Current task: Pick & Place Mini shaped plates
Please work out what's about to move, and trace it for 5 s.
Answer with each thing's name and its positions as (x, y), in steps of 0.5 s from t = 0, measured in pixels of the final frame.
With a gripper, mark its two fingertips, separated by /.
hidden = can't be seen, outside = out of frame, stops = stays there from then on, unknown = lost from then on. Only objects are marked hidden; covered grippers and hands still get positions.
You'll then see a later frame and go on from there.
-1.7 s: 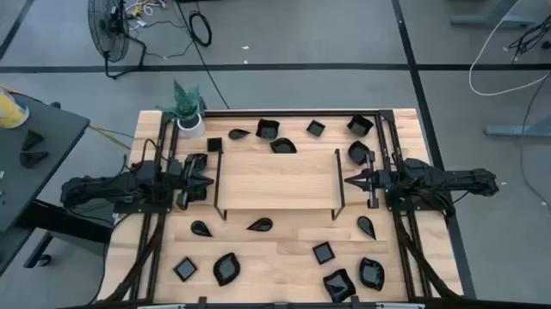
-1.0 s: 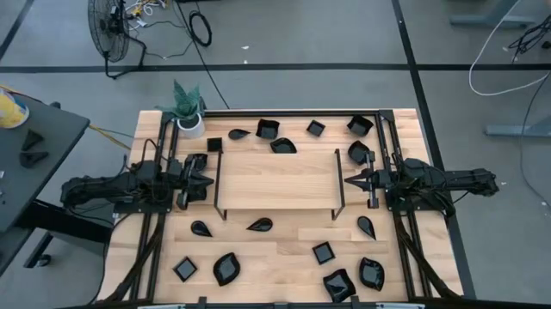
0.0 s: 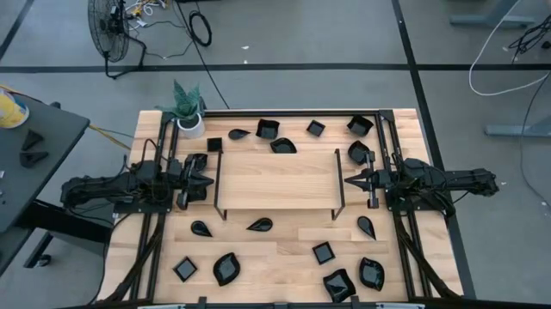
robot's right gripper: (345, 181)/(345, 180) (345, 181)/(345, 180) (345, 181)/(345, 180) (345, 181)/(345, 180) (346, 179)/(346, 178) (351, 176)/(351, 175) (375, 165)/(375, 165) (387, 159)/(387, 158) (406, 159)/(405, 158) (412, 158)/(412, 157) (412, 158)/(412, 157)

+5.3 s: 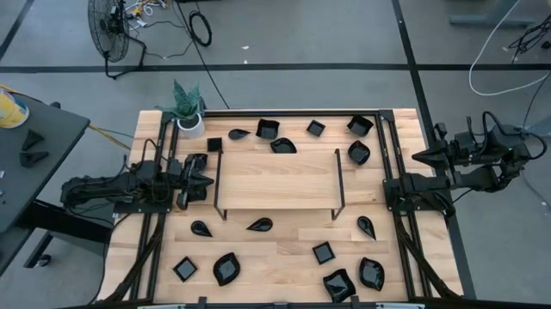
robot's left gripper: (213, 182)/(213, 183) (213, 182)/(213, 183) (201, 182)/(201, 183) (155, 163)/(155, 163) (121, 159)/(121, 160) (108, 162)/(107, 162) stops

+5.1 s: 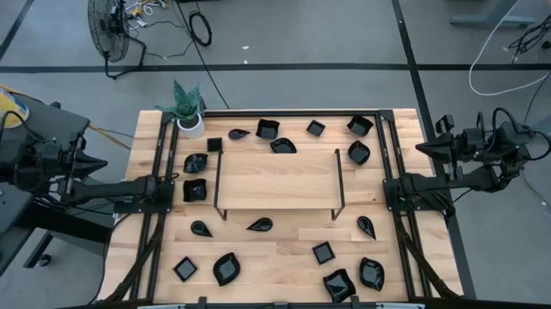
robot's right gripper: (416, 147)/(416, 146) (414, 133)/(414, 132) (406, 120)/(407, 120) (399, 114)/(399, 114) (394, 119)/(394, 119) (389, 127)/(389, 128) (383, 133)/(383, 133) (371, 132)/(373, 134) (366, 129)/(372, 133) stops

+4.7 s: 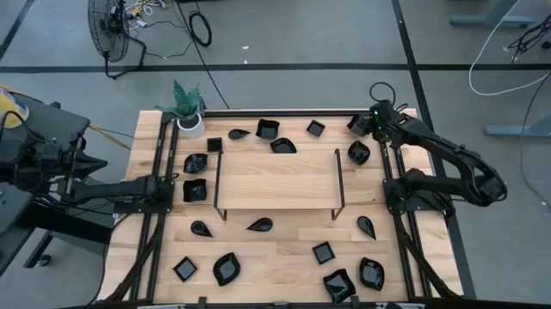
black wavy square dish: (360, 125) (360, 125) (360, 125) (360, 125) (360, 125) (361, 126) (360, 126) (359, 122) (353, 112) (338, 106) (320, 106)
robot's right gripper: (365, 128)/(372, 132) (364, 129)/(370, 133) (363, 130)/(370, 134) (362, 132)/(368, 137) (363, 132)/(367, 135) (365, 135)/(366, 136) (364, 136)/(364, 136) (364, 131)/(364, 131) (360, 122)/(360, 122) (347, 108)/(347, 108) (327, 115)/(327, 115)

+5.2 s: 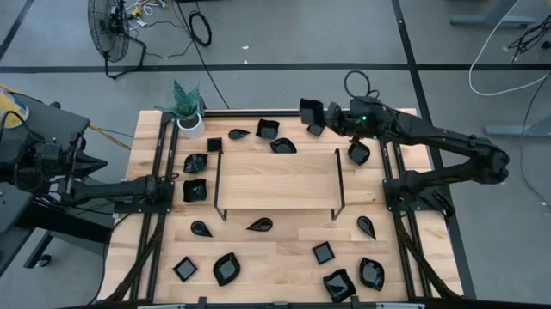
black wavy square dish: (312, 112) (297, 126) (289, 147) (292, 166) (293, 177) stops
robot's right gripper: (321, 121)/(321, 121) (307, 136)/(307, 136) (302, 145)/(302, 145) (303, 158)/(303, 158) (300, 168)/(300, 168) (299, 169)/(299, 169) (300, 169)/(300, 169) (301, 170)/(301, 170) (300, 168)/(300, 168) (297, 168)/(297, 168) (296, 167)/(296, 166)

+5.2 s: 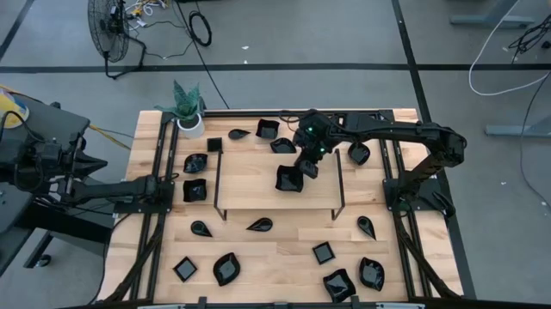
robot's right gripper: (294, 165)/(294, 164) (294, 160)/(295, 157) (302, 150)/(305, 143) (321, 148)/(324, 142) (341, 160)/(345, 153) (358, 165)/(361, 159) (365, 186)/(370, 181) (369, 199)/(375, 194) (368, 203)/(374, 198) (368, 215)/(374, 210) (372, 223)/(381, 220)

